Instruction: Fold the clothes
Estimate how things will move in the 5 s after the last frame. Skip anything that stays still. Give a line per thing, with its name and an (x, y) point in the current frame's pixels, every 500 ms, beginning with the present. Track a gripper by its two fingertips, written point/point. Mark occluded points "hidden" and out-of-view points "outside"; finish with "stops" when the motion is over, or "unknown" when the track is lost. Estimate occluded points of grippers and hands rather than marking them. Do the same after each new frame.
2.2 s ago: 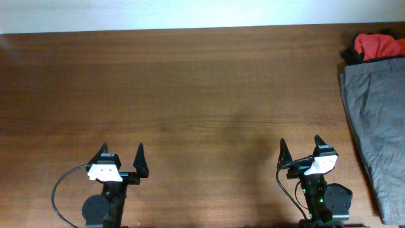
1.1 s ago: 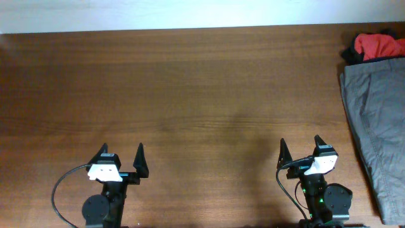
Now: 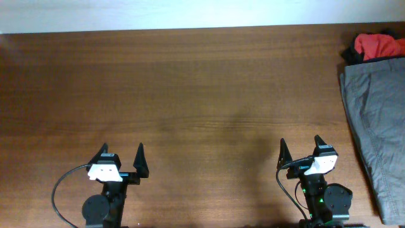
robot's right gripper: (283, 140)/(315, 137) (283, 140)/(315, 137) (272, 144)/(300, 137) (251, 169)/(265, 151) (264, 163)/(286, 135) (299, 87)/(337, 87) (322, 67)/(358, 71) (334, 88)/(364, 90) (335, 84)/(365, 88) (334, 87)/(362, 89) (339, 87)/(366, 90)

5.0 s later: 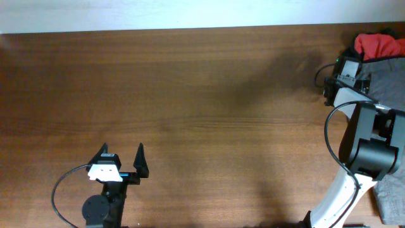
grey shorts: (382, 127) (382, 127) (382, 127) (384, 125) (381, 115) (331, 111) (280, 110) (237, 114) (226, 120) (218, 125) (218, 125)
robot's right gripper: (339, 87)/(366, 90) (349, 91)/(358, 92) (356, 86)/(356, 86) (374, 71)/(375, 71) (363, 53)/(363, 53) (276, 56)/(276, 56) (199, 86)/(200, 86) (162, 109)/(164, 109) (145, 127)/(153, 125) (198, 99)/(218, 99) (283, 111)/(308, 120)

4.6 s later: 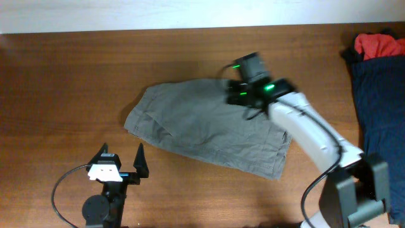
grey shorts: (218, 125) (218, 125) (218, 125) (219, 123) (221, 115) (219, 110) (218, 110) (218, 110) (218, 110) (220, 111) (228, 114)
robot's right gripper: (230, 93)/(252, 96) (290, 113)/(314, 123) (282, 113)/(303, 122) (286, 112)/(293, 115) (291, 89)/(291, 89) (265, 83)/(272, 84) (286, 71)/(300, 77) (249, 96)/(271, 99) (242, 129)/(245, 130) (265, 139)/(268, 140) (274, 144)/(281, 146)

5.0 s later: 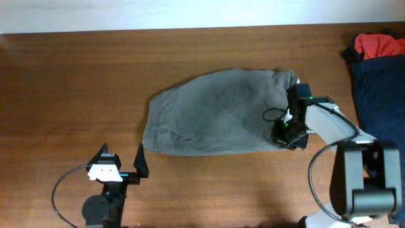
grey shorts: (228, 114) (228, 114) (228, 114) (228, 114) (228, 114) (228, 114) (228, 114) (228, 114) (228, 114) (227, 115) (209, 115)
robot's left gripper: (107, 144)/(140, 145) (107, 144)/(140, 145) (109, 143)/(142, 145) (121, 136)/(157, 153) (142, 114)/(170, 130) (136, 119)/(162, 121) (132, 114)/(158, 115) (136, 122)/(160, 120) (146, 123)/(166, 119) (156, 128)/(163, 126) (145, 132)/(145, 132)
robot's right gripper: (274, 144)/(281, 146) (259, 131)/(285, 139) (265, 158)/(294, 157) (271, 161)/(301, 164) (279, 161)/(311, 166) stops

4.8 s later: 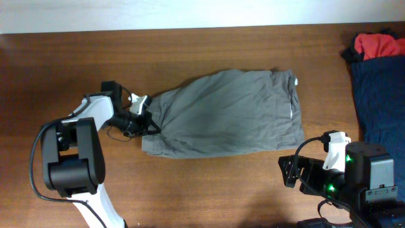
grey shorts: (227, 115) (182, 114) (153, 110) (147, 104) (157, 104) (161, 103) (163, 103) stops
robot's left gripper: (157, 131)/(157, 131) (112, 128)/(113, 128) (85, 104)/(86, 104) (108, 95)/(109, 94) (128, 89)/(130, 89) (141, 94)/(142, 94) (155, 87)/(164, 87) (156, 88)/(169, 87) (155, 92)/(171, 92) (165, 97)/(179, 96) (163, 93)/(178, 94)

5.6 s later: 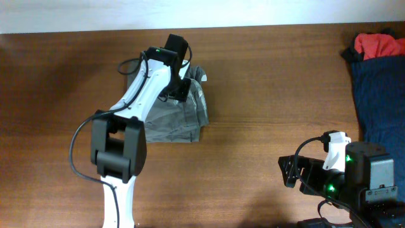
grey shorts: (165, 103) (165, 103) (165, 103) (165, 103) (165, 103) (167, 103) (173, 102) (177, 101) stops
robot's left gripper: (170, 95)/(184, 98) (166, 97)/(177, 100) (169, 85)/(179, 87) (176, 82)/(186, 84) (172, 88)/(180, 90) (178, 86)/(178, 86) (192, 75)/(192, 75) (202, 80)/(210, 82) (196, 61)/(216, 65) (168, 83)/(173, 83) (178, 89)/(182, 89)

